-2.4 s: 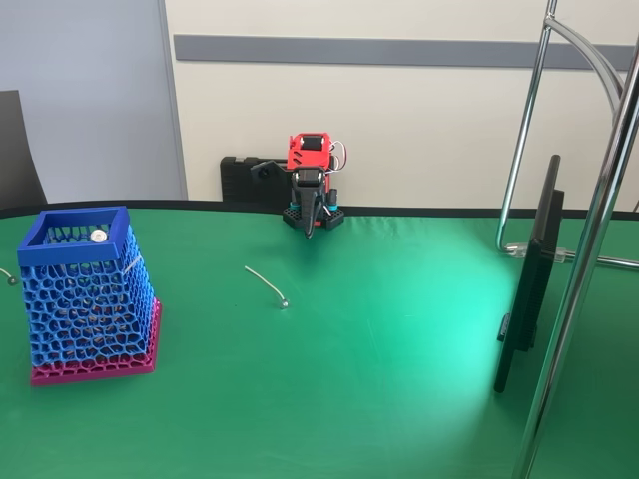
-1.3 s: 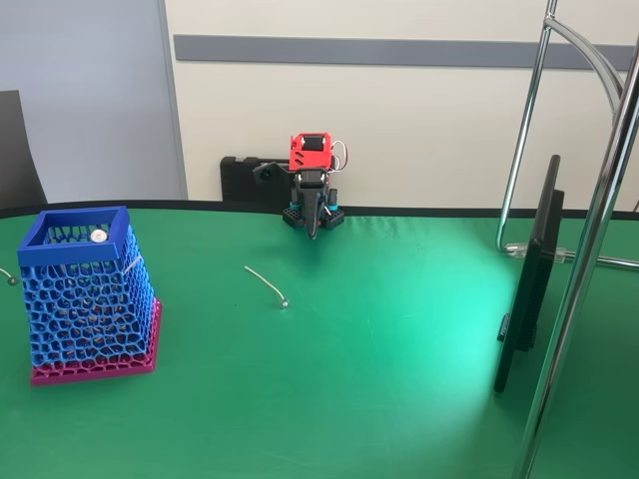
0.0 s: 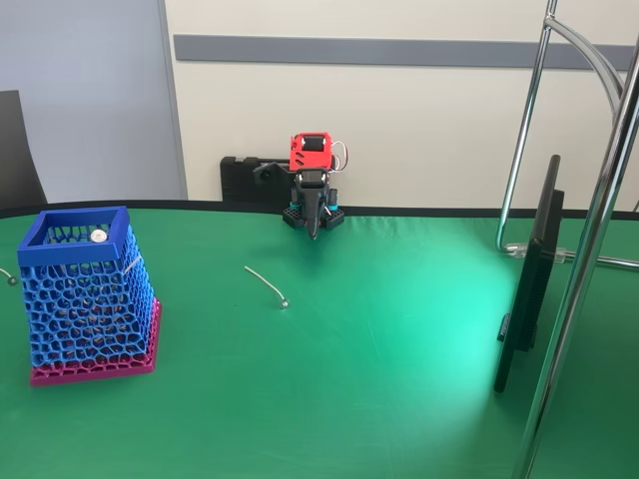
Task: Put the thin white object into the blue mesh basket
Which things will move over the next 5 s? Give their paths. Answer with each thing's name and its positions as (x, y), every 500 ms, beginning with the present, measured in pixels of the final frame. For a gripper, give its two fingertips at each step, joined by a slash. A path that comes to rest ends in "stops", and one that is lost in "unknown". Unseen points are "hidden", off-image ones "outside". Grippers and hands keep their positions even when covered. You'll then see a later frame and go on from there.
gripper: (312, 242)/(312, 242) (306, 238)/(306, 238) (298, 232)/(298, 232) (289, 243)/(289, 243) (278, 260)/(278, 260) (276, 277)/(288, 277) (279, 290)/(295, 290) (278, 298)/(292, 299) (277, 305)/(291, 306) (278, 308)/(284, 308) (279, 309)/(280, 309)

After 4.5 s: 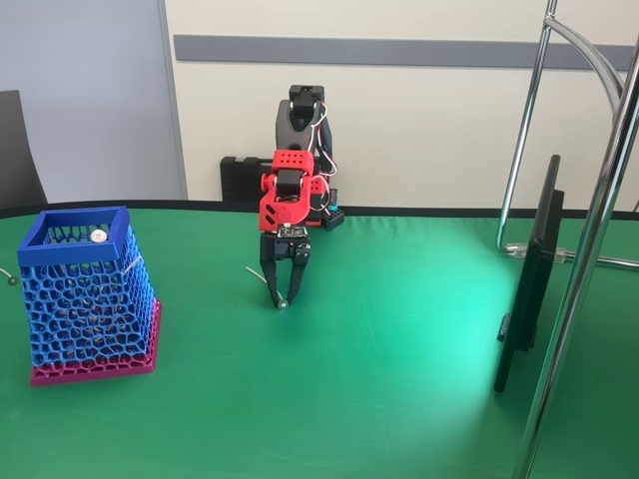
thin white stick with metal ball end: (267, 286) (268, 287) (279, 279) (284, 273) (289, 265) (287, 252) (260, 225) (206, 190) (142, 159) (103, 163) (78, 191)
gripper: (278, 308)/(284, 308) (279, 309)/(280, 309) (287, 301)/(289, 301) (290, 294)/(292, 294) (288, 281)/(290, 281) (282, 263)/(286, 263) (224, 212)/(225, 210) (156, 178)/(155, 175) (94, 117)/(94, 113) (51, 85)/(53, 83) (42, 152)/(44, 151)

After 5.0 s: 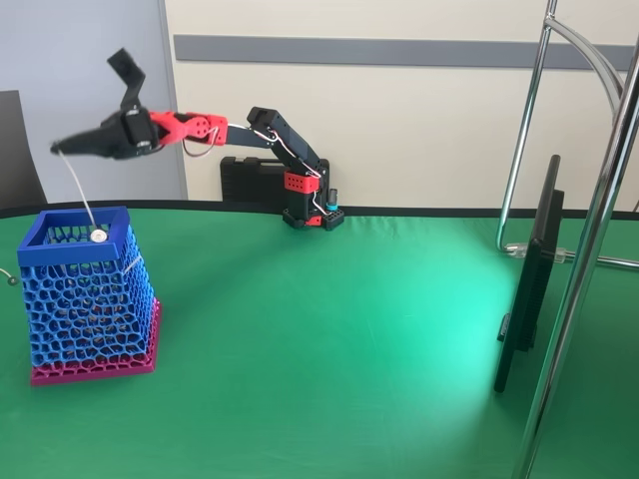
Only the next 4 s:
thin white stick with metal ball end: (78, 191) (87, 230) hidden hidden hidden hidden hidden hidden hidden
gripper: (42, 152)/(44, 151) (61, 185)/(65, 181) (115, 195)/(124, 185) (226, 210)/(227, 209) (300, 223)/(300, 223) (311, 232)/(311, 232) (312, 238)/(312, 238) (312, 239)/(312, 239) unknown

